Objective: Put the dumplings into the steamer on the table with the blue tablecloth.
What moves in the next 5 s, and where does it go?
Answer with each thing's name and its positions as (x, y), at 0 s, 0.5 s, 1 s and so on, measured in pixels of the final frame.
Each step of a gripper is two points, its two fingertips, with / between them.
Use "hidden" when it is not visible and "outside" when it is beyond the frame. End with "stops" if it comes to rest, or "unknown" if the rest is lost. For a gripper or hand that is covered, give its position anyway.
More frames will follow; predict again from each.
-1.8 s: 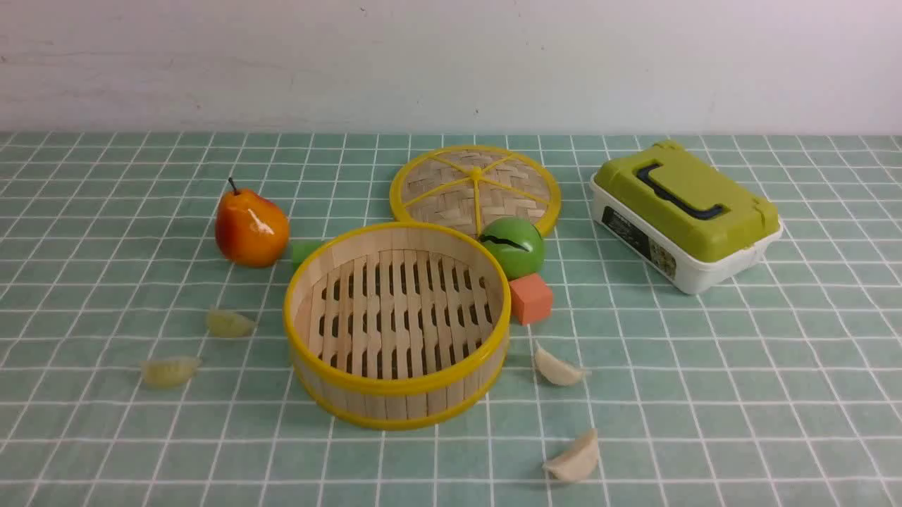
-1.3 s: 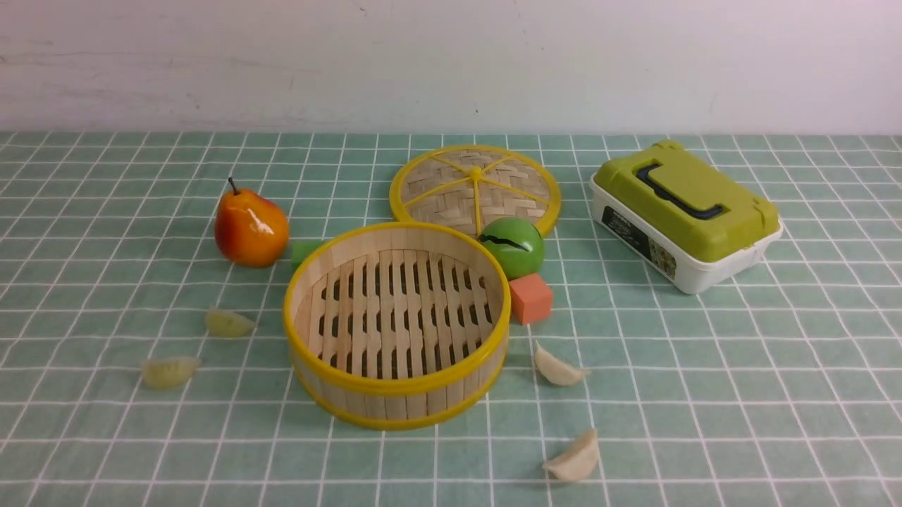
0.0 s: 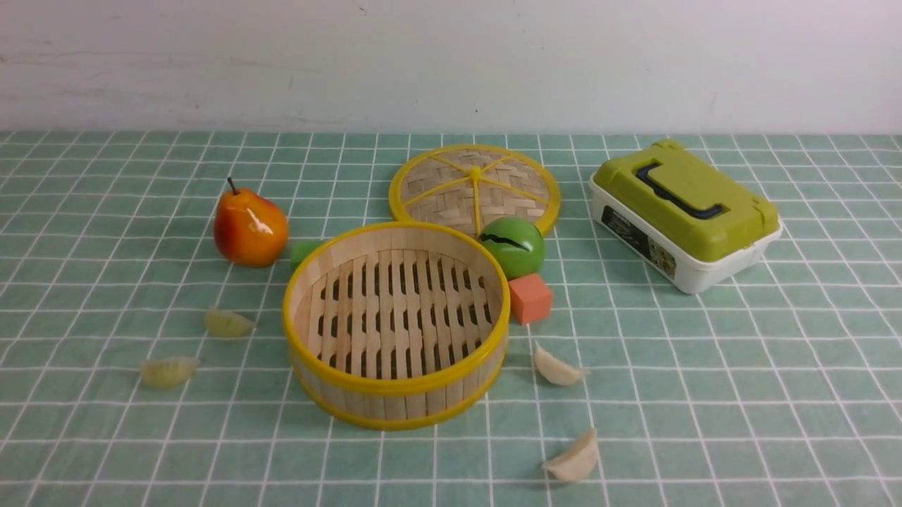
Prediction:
green dumpling: (228, 324) (228, 324) (228, 324) (228, 324) (228, 324) (244, 261) (295, 254) (367, 296) (374, 298) stops
green dumpling: (169, 372) (169, 372) (169, 372) (169, 372) (169, 372) (169, 372) (169, 372) (169, 372) (169, 372) (168, 372) (209, 346)
robot's left gripper: outside outside (90, 374)/(90, 374) (200, 287)/(221, 280) (208, 323)/(257, 308) (210, 307)/(230, 303) (378, 244)/(396, 247) (355, 278)/(392, 288) (157, 282)/(196, 287) (169, 355)/(188, 366) (183, 334)/(198, 333)
robot's right gripper: outside outside outside (796, 480)/(798, 479) (788, 475)/(791, 475) (787, 475)/(791, 474) (787, 474)/(791, 473) (786, 474)/(792, 473) (780, 474)/(787, 473) stops

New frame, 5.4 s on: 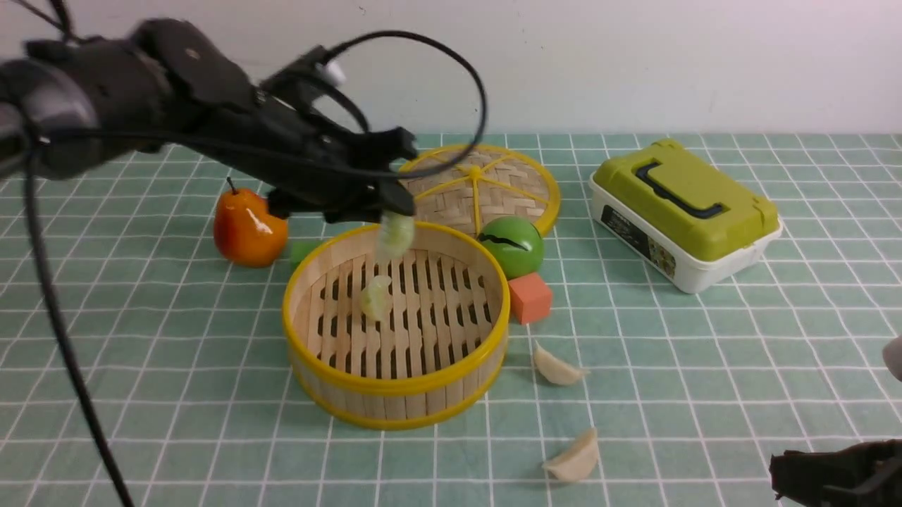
green dumpling: (396, 234) (441, 283) (443, 293) (443, 293) (443, 293) (443, 293) (443, 293) hidden hidden (443, 293) (443, 293)
white dumpling: (558, 368) (558, 368) (558, 368) (558, 368) hidden hidden (569, 338) hidden hidden (371, 330) (371, 330)
robot's left gripper: (399, 215)/(412, 209) (441, 274)/(459, 265) (423, 205)/(457, 191) (45, 79)/(45, 79) outside outside outside stops
robot's right gripper: (776, 475)/(787, 473) (776, 475)/(788, 473) (767, 499)/(779, 497) (672, 493)/(685, 485) (546, 365)/(572, 343) (539, 375)/(558, 360) (487, 261)/(512, 253) (353, 340)/(379, 331) (366, 260)/(411, 241) (566, 279)/(585, 275) (586, 452)/(632, 456)

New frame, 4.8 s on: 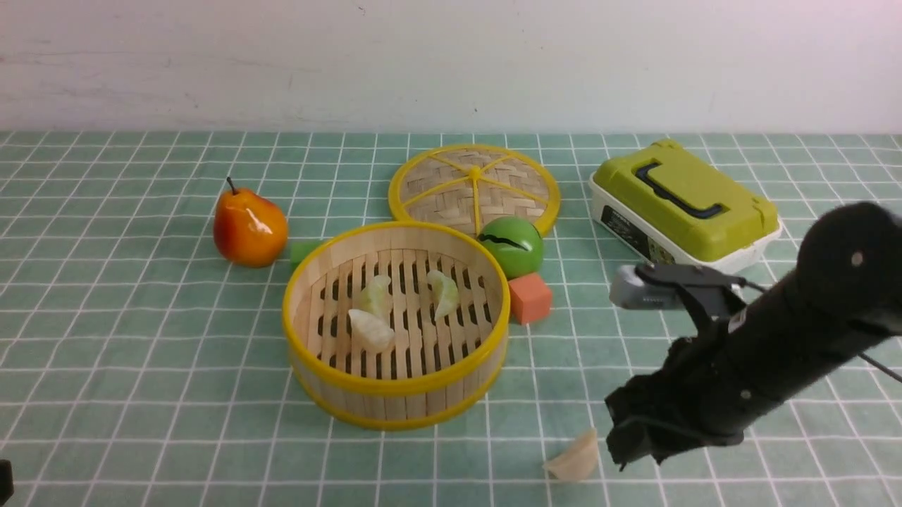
white dumpling: (575, 459) (567, 463) (554, 472) hidden (525, 421) (481, 342) (455, 335) (442, 329) stops
robot's right gripper: (610, 443)/(644, 439) (542, 443)/(579, 449) (519, 462)/(550, 448) (537, 499)/(560, 470) (535, 491)/(550, 470) (445, 301)/(465, 288) (435, 328)/(460, 321) (441, 265)/(478, 253) outside (844, 290)/(845, 290) (751, 459)/(752, 458)

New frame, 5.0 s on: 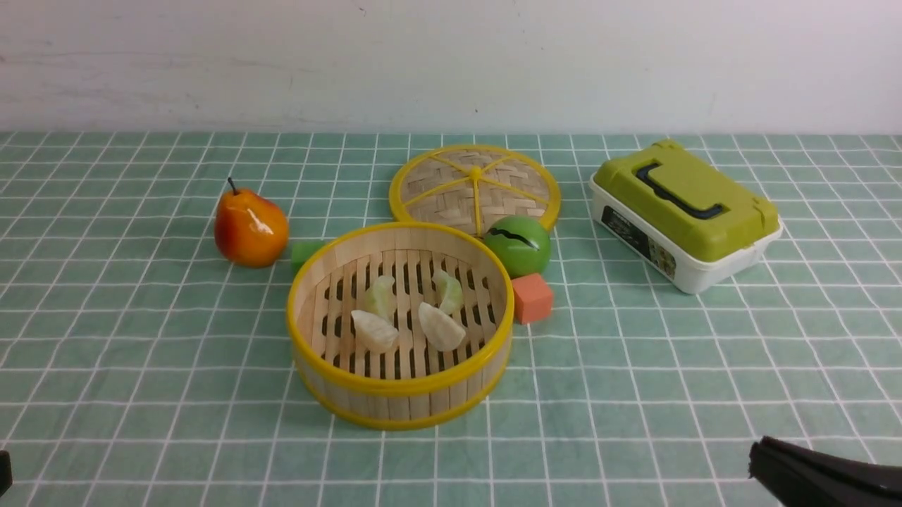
robot's right gripper: (751, 459)/(752, 458) outside outside outside outside stops

